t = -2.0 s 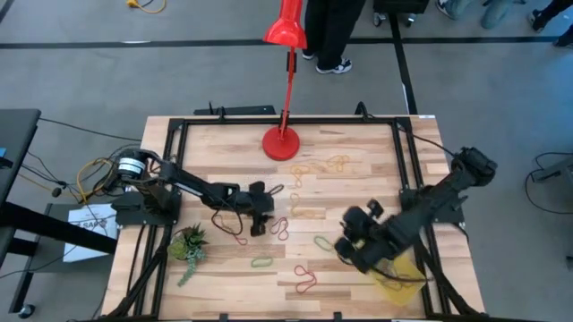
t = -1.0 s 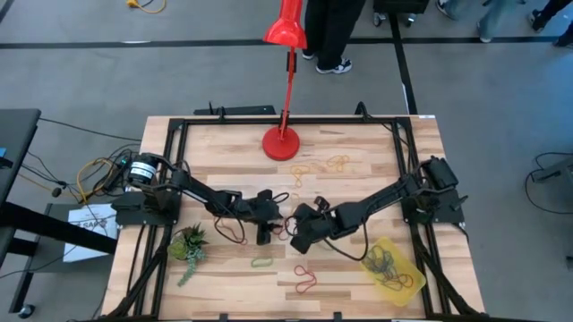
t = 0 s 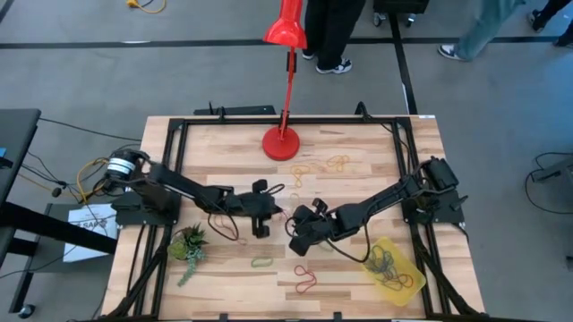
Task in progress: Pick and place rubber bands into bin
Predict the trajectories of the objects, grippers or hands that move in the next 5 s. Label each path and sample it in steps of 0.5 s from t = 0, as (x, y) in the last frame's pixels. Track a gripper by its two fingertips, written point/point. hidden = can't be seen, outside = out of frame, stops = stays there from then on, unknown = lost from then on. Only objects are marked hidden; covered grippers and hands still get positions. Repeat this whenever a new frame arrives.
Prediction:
red rubber band: (284, 220) (283, 225) (282, 229) (282, 228) (283, 229) (303, 232) (329, 233) hidden hidden hidden hidden
robot's left gripper: (282, 210)/(282, 210) (283, 220)/(283, 220) (283, 228)/(283, 228) (284, 225)/(284, 225) (280, 215)/(280, 218) (276, 207)/(277, 213) (271, 205)/(272, 211) (272, 205)/(272, 211) (271, 205)/(272, 211) (245, 213)/(246, 219) (236, 235)/(235, 241)
robot's right gripper: (292, 225)/(294, 222) (283, 224)/(285, 221) (283, 224)/(285, 221) (283, 225)/(284, 222) (285, 223)/(285, 223) (310, 218)/(310, 218) (361, 249)/(361, 249) (394, 271)/(395, 270) (402, 285)/(406, 282) (364, 265)/(368, 260) (326, 259)/(329, 254)

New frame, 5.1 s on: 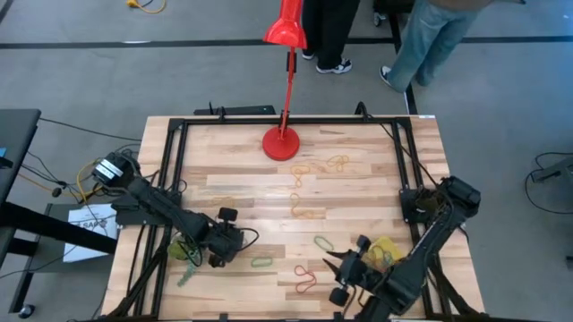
red rubber band: hidden hidden hidden hidden (254, 191) (276, 201) (303, 202) (299, 198) (295, 192) (304, 196) (336, 219)
robot's left gripper: (237, 234)/(235, 240) (240, 234)/(238, 240) (241, 236)/(239, 240) (257, 228)/(257, 229) (255, 190)/(255, 190) (278, 201)/(278, 201) (302, 202)/(302, 202) (301, 191)/(301, 191) (292, 191)/(293, 193) (286, 187)/(287, 195) (282, 196)/(283, 204)
robot's right gripper: (323, 258)/(326, 252) (310, 230)/(313, 225) (305, 211)/(308, 207) (292, 215)/(294, 210) (328, 187)/(331, 181) (304, 201)/(304, 196) (290, 206)/(290, 201) (291, 202)/(291, 201) (292, 197)/(292, 197) (295, 193)/(295, 193) (343, 248)/(343, 248)

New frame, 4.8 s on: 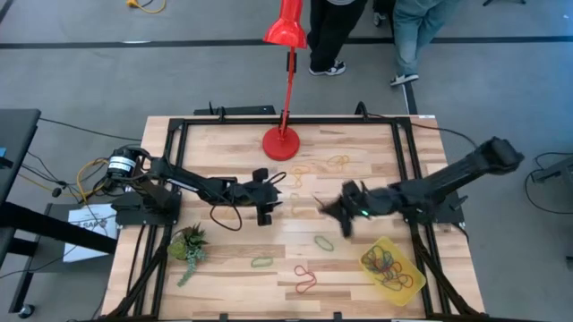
red rubber band: (320, 204) (361, 242) (378, 260) (378, 263) hidden hidden (375, 262) (377, 261) hidden hidden (388, 263)
robot's right gripper: (317, 210)/(317, 210) (375, 270)/(375, 270) (391, 293)/(391, 293) (389, 286)/(389, 286) (396, 289)/(396, 289) (389, 288)/(389, 288) (386, 285)/(386, 285) (397, 269)/(397, 269) (393, 272)/(398, 268) (366, 260)/(377, 252) (322, 246)/(326, 230)

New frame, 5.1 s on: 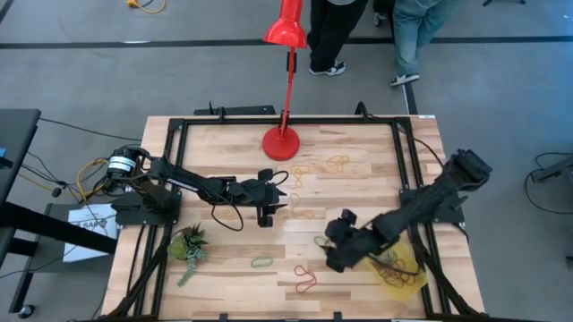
red rubber band: (305, 279) (305, 279) (305, 279) (305, 279) (305, 279) (305, 279) (305, 277) (314, 278) (346, 279) (376, 280) (385, 272)
robot's right gripper: (321, 247)/(325, 232) (316, 257)/(321, 243) (310, 261)/(315, 246) (309, 276)/(312, 260) (312, 287)/(314, 270) (312, 286)/(314, 271) (312, 274)/(312, 274) (317, 277)/(317, 277) (356, 258)/(356, 258) (402, 280)/(402, 280) (410, 259)/(410, 259)

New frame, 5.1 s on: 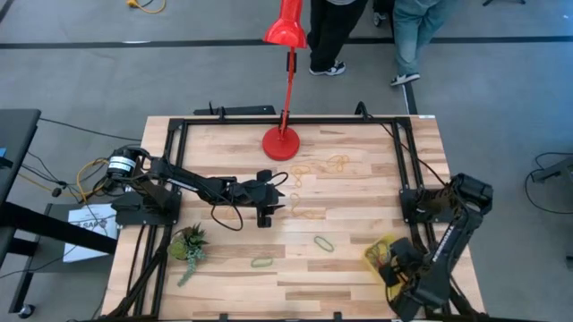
red rubber band: hidden hidden hidden hidden (397, 271) (396, 268) (394, 255) (391, 241) (390, 238) stops
red rubber band: (384, 260) hidden hidden hidden (386, 261) (385, 259) (383, 247) (381, 234) stops
red rubber band: (387, 270) hidden hidden hidden (394, 269) (394, 267) (394, 255) (394, 242) stops
yellow plastic bin: (395, 267) (395, 267) (395, 267) (395, 267) (395, 267) (394, 264) (391, 250) (388, 237) (386, 234) stops
robot's right gripper: (408, 255)/(408, 255) (397, 260)/(400, 258) (395, 274)/(401, 270) (403, 281)/(409, 277) outside/(400, 318) (399, 317)/(404, 313) (403, 303)/(408, 300) (403, 281)/(409, 278) (376, 269)/(381, 265) (326, 230)/(331, 225) (309, 188)/(313, 183)

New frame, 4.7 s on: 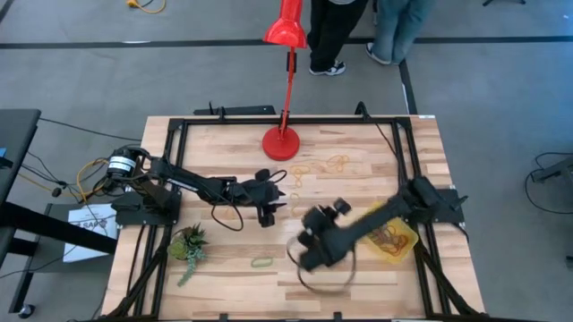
yellow rubber band: (225, 207) (225, 207) (225, 207) (225, 207) hidden hidden hidden hidden (292, 176) (295, 177) (287, 180)
robot's left gripper: (285, 195)/(286, 203) (272, 181)/(273, 190) (245, 156)/(249, 164) (233, 167)/(237, 174) (223, 195)/(227, 202) (222, 193)/(226, 200) (225, 199)/(226, 200) (265, 190)/(265, 190) (288, 168)/(288, 168) stops
robot's right gripper: (316, 213)/(320, 209) (330, 165)/(335, 160) (341, 164)/(345, 159) (328, 172)/(330, 168) (322, 165)/(324, 160) (322, 157)/(325, 152) (322, 157)/(325, 152) (322, 158)/(325, 153) (317, 168)/(318, 164) (297, 176)/(298, 171) (283, 181)/(283, 176)

